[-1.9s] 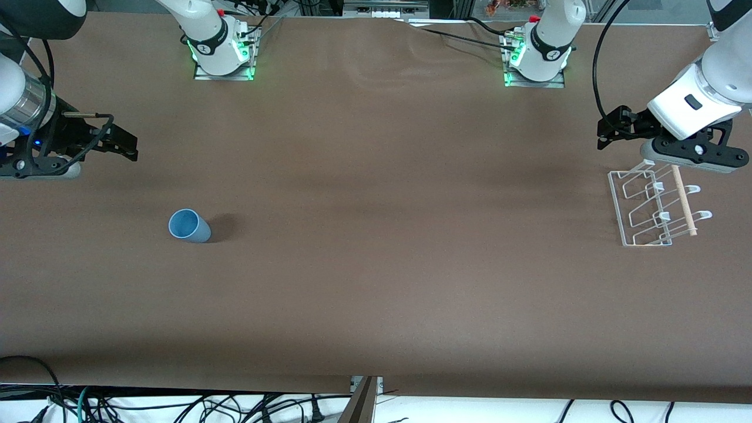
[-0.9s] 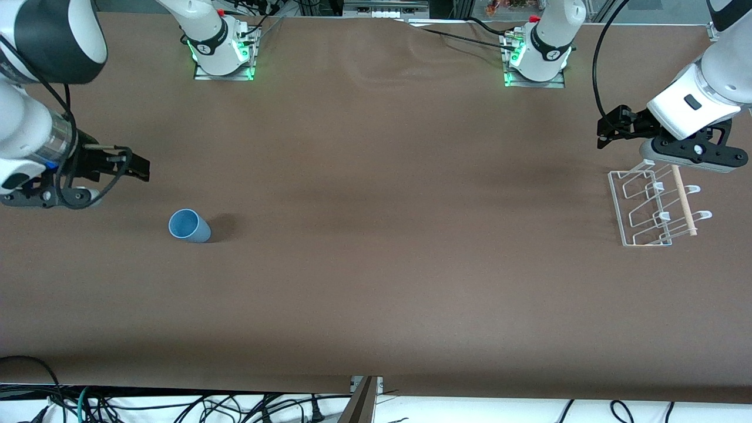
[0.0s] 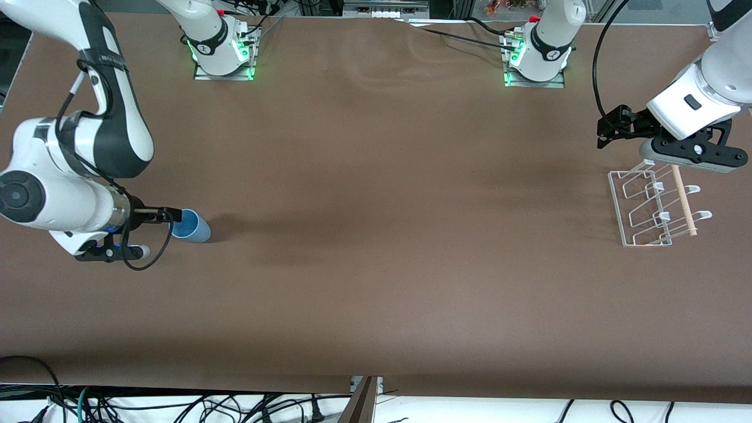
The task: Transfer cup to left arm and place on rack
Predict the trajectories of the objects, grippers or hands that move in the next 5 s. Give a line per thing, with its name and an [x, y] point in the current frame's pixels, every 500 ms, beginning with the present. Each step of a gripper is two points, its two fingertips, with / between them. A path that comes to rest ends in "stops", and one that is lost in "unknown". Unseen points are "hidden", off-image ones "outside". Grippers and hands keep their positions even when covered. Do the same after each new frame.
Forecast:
blue plastic cup: [189, 226] [189, 226] [189, 226] [190, 226] [193, 229] [209, 235] [279, 229] [354, 217] [405, 201] [432, 186] [456, 173]
robot's left gripper: [600, 144]/[647, 153] [600, 144]/[647, 153] [600, 144]/[647, 153] [600, 144]/[647, 153] [600, 143]/[647, 152] [600, 143]/[647, 152] [596, 139]/[643, 148] [567, 150]/[606, 168] [527, 163]/[553, 195] [492, 159]/[505, 201] [467, 150]/[470, 194]
robot's right gripper: [139, 219]/[177, 219] [146, 226]/[181, 225] [153, 230]/[186, 228] [160, 230]/[182, 228] [176, 229]/[177, 229] [188, 238]/[190, 238] [252, 237]/[254, 237] [341, 216]/[343, 215] [402, 197]/[403, 197] [433, 174]/[435, 174] [437, 174]/[439, 174]

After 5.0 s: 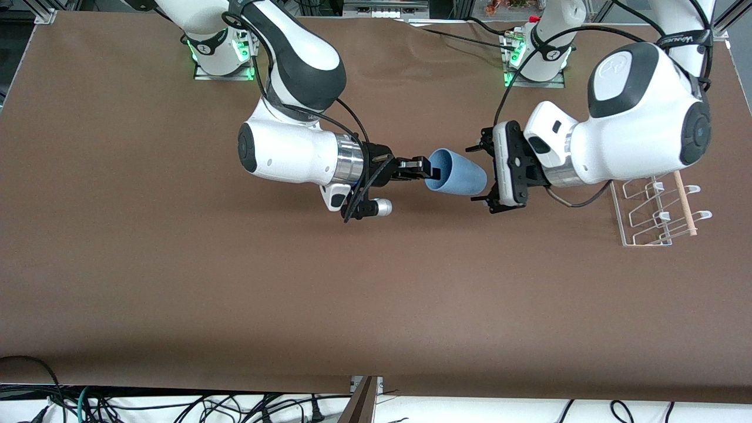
blue plastic cup: [456, 173] [456, 173] [456, 173] [455, 172] [465, 168] hidden [610, 154] [640, 171] [659, 189] [673, 194] [686, 198]
robot's left gripper: [469, 151]/[474, 196] [461, 153]/[462, 194] [460, 159]/[461, 193] [460, 159]/[461, 193] [490, 155]/[491, 188] [548, 138]/[557, 169] [596, 138]/[610, 168] [639, 157]/[652, 187] [659, 177]/[667, 207] [678, 181]/[686, 209] [694, 189]/[700, 215]
robot's right gripper: [437, 174]/[439, 174] [437, 174]/[439, 174] [437, 174]/[439, 173] [415, 187]/[435, 184] [358, 206]/[382, 205] [285, 225]/[311, 221] [217, 237]/[250, 235] [108, 221]/[152, 223] [64, 194]/[113, 199] [77, 176]/[126, 180] [94, 167]/[141, 171]

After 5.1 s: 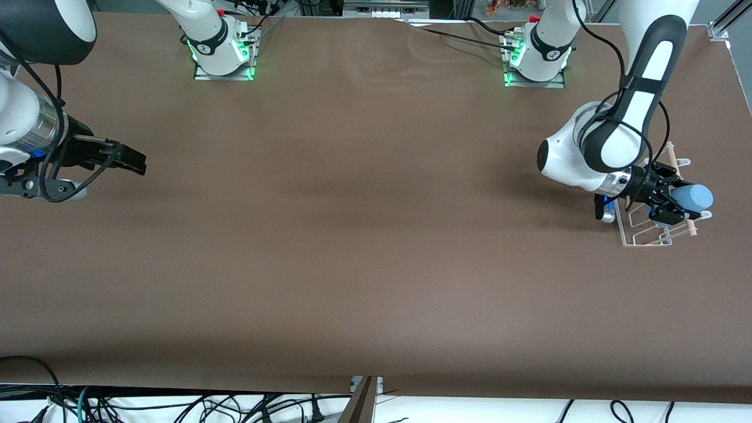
blue plastic cup: [689, 199] [683, 203] [678, 207] [678, 208] [665, 210] [653, 218] stops
robot's left gripper: [693, 189]/[697, 215] [691, 193]/[695, 218] [686, 195]/[688, 219] [685, 196]/[687, 220] [675, 199]/[676, 222] [673, 197]/[674, 224] [675, 197]/[678, 225] [669, 178]/[688, 205] [633, 160]/[670, 180] [590, 161]/[632, 174] [612, 157]/[659, 165]

